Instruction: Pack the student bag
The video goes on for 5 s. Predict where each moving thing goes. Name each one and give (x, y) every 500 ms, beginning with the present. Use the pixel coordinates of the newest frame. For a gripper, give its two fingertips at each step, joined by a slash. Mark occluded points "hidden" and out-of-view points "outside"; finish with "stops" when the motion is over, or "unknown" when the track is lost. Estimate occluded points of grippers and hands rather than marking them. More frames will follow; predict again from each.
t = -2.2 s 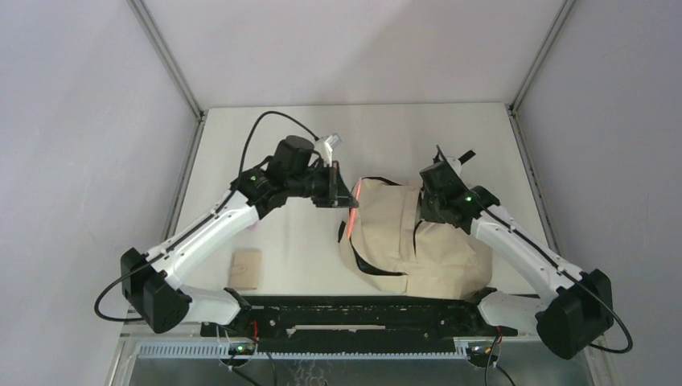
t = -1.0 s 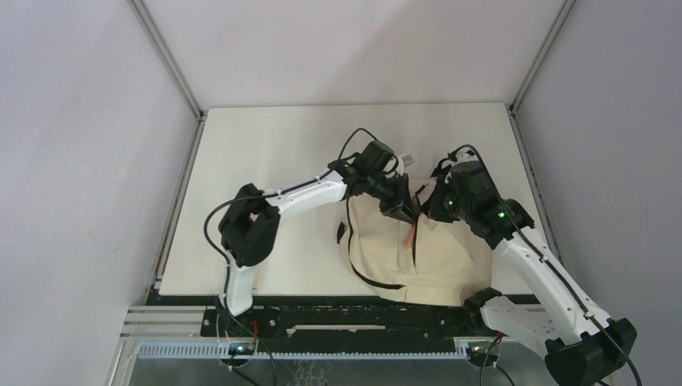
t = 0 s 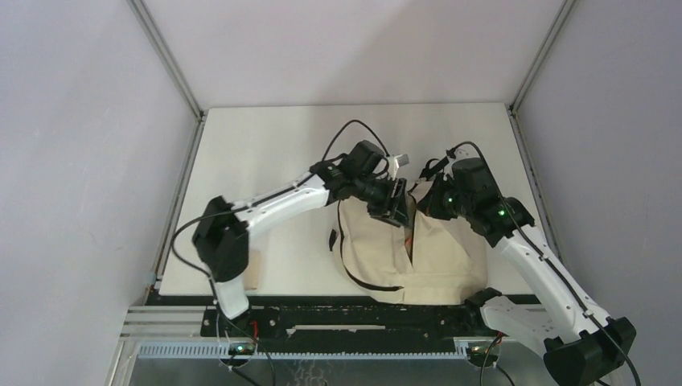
pink highlighter: hidden (254, 215) (254, 215) (255, 215) (276, 213) (356, 209) (397, 221) (409, 225) (408, 227) (403, 228) (402, 228)
robot's left gripper: (402, 226)/(412, 227) (304, 207)/(320, 204) (242, 219)/(264, 207) (247, 216)/(261, 208) (264, 204)/(270, 202) (363, 210)/(367, 210) (403, 222)/(408, 221) (415, 217)/(426, 215) (412, 217)/(420, 217) (378, 227)/(386, 229) (258, 253)/(284, 240)

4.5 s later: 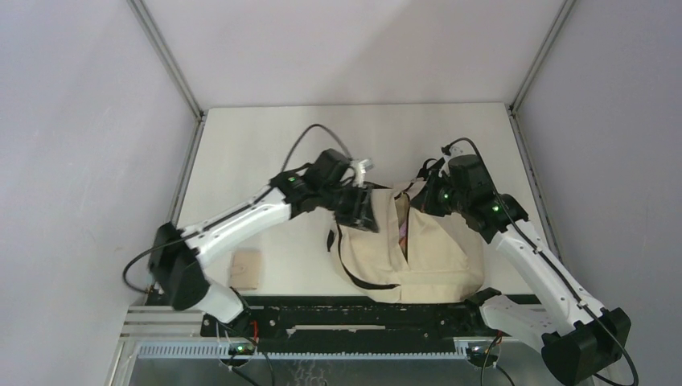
tan wallet: (245, 269) (245, 269) (245, 270) (257, 264) (305, 233) (307, 233) (307, 233) (303, 229) (305, 226) (339, 215) (380, 214)
robot's left gripper: (368, 227)/(378, 228) (255, 254)/(281, 241) (247, 265)/(261, 257) (264, 256)/(264, 256) (302, 218)/(319, 209) (288, 232)/(304, 225) (291, 247)/(302, 242) (300, 241)/(300, 241) (291, 217)/(291, 217) (328, 210)/(328, 210) (375, 216)/(375, 216)

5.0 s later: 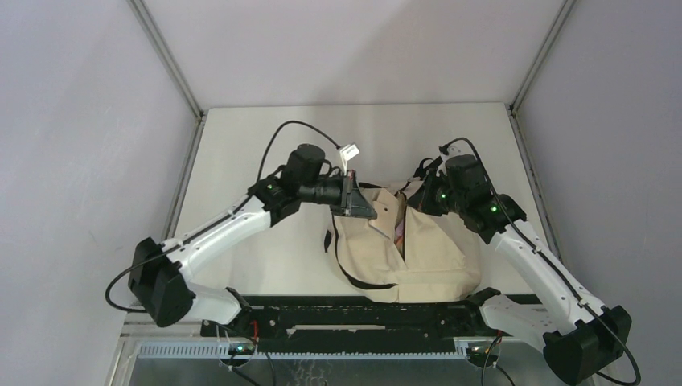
tan wallet: (384, 214) (394, 223) (401, 226) hidden hidden hidden hidden hidden hidden hidden hidden
robot's left gripper: (377, 216)/(377, 216) (390, 225)/(390, 225) (411, 223)/(411, 223) (405, 229)/(414, 230) (396, 225)/(400, 227) (368, 211)/(374, 212) (362, 206)/(373, 207) (368, 199)/(379, 199) stops
robot's right gripper: (408, 202)/(408, 202) (409, 202)/(409, 202) (408, 202)/(408, 202) (410, 204)/(410, 204) (410, 203)/(410, 203) (399, 211)/(399, 211) (391, 202)/(400, 203) (400, 192)/(400, 192) (395, 207)/(396, 208) (396, 188)/(404, 192) (396, 188)/(402, 191)

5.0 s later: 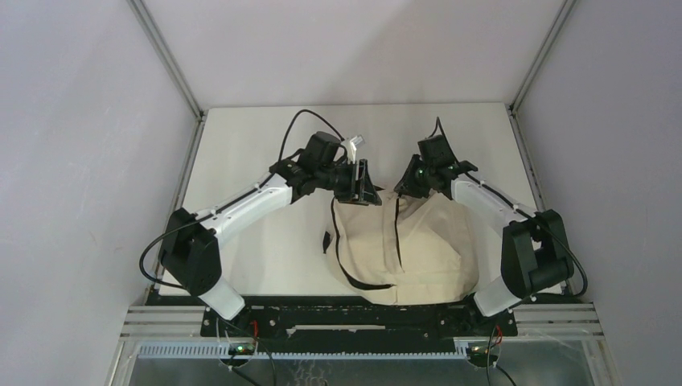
robot's left gripper: (370, 203)/(381, 202) (368, 202)/(379, 201) (374, 208)/(384, 205) (380, 202)/(389, 198) (382, 197)/(391, 194) (387, 201)/(394, 198) (394, 203)/(394, 203) (396, 203)/(396, 203) (383, 193)/(393, 188) (381, 172)/(390, 184) (391, 186)/(393, 203)
robot's right gripper: (397, 189)/(400, 190) (395, 183)/(395, 183) (392, 183)/(392, 183) (394, 184)/(394, 184) (395, 189)/(395, 189) (395, 190)/(395, 190) (395, 190)/(395, 190) (400, 199)/(400, 199) stops

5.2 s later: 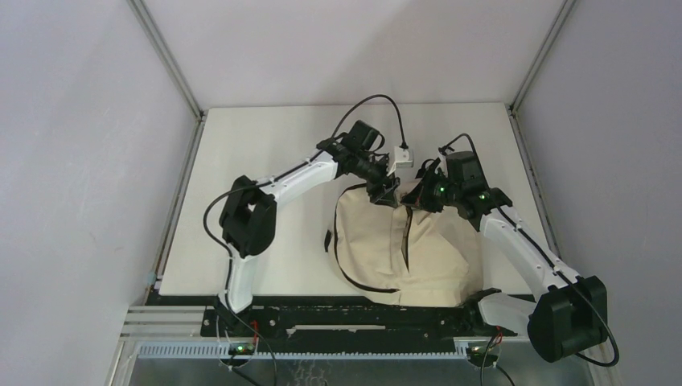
beige backpack: (405, 245) (405, 245) (405, 245) (405, 240) (401, 229) (395, 222) (378, 209) (362, 199) (371, 198) (379, 192) (379, 192)
robot's left gripper: (397, 189)/(398, 205) (402, 192)/(402, 206) (402, 200)/(402, 200) (398, 190)/(398, 190) (389, 174)/(389, 174) (387, 174)/(387, 174) (367, 170)/(367, 170) (326, 175)/(326, 175) (351, 192)/(366, 193) (315, 185)/(339, 188) (328, 204)/(350, 208)
robot's right gripper: (404, 201)/(404, 201) (404, 201)/(404, 201) (405, 202)/(405, 202) (408, 207)/(408, 207) (403, 230)/(403, 230) (407, 242)/(407, 242) (405, 243)/(417, 245) (405, 218)/(415, 225) (413, 170)/(421, 176) (426, 177)/(438, 183) (426, 202)/(443, 211)

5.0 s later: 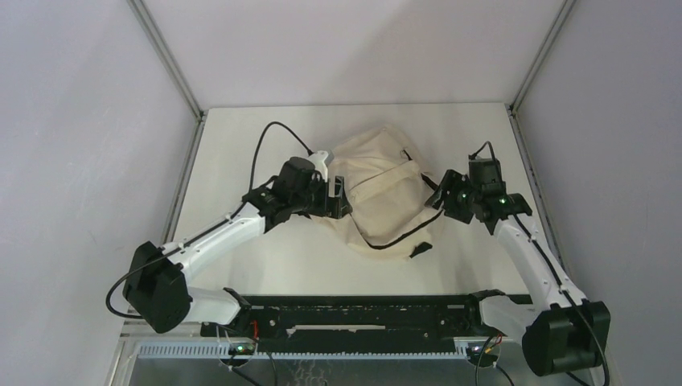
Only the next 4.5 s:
beige backpack: (379, 192) (379, 192) (379, 194) (378, 197) (378, 197) (377, 197) (374, 199) (364, 201) (341, 205) (338, 204)
book with red cover: hidden hidden (384, 194) (384, 194) (384, 194) (384, 194) (382, 196) (373, 198) (355, 211) hidden
robot's left gripper: (328, 204)/(351, 208) (329, 205)/(351, 209) (328, 205)/(350, 208) (321, 210)/(343, 214) (319, 213)/(338, 216) (331, 221)/(347, 222) (330, 229)/(330, 229) (314, 222)/(314, 222) (270, 186)/(283, 180) (268, 174)/(286, 168)
robot's right gripper: (427, 203)/(444, 212) (422, 214)/(427, 217) (411, 184)/(411, 184) (399, 162)/(399, 162) (399, 154)/(399, 154) (398, 150)/(398, 150) (398, 151)/(398, 151) (390, 160)/(390, 160) (329, 227)/(341, 225) (381, 208)/(395, 205)

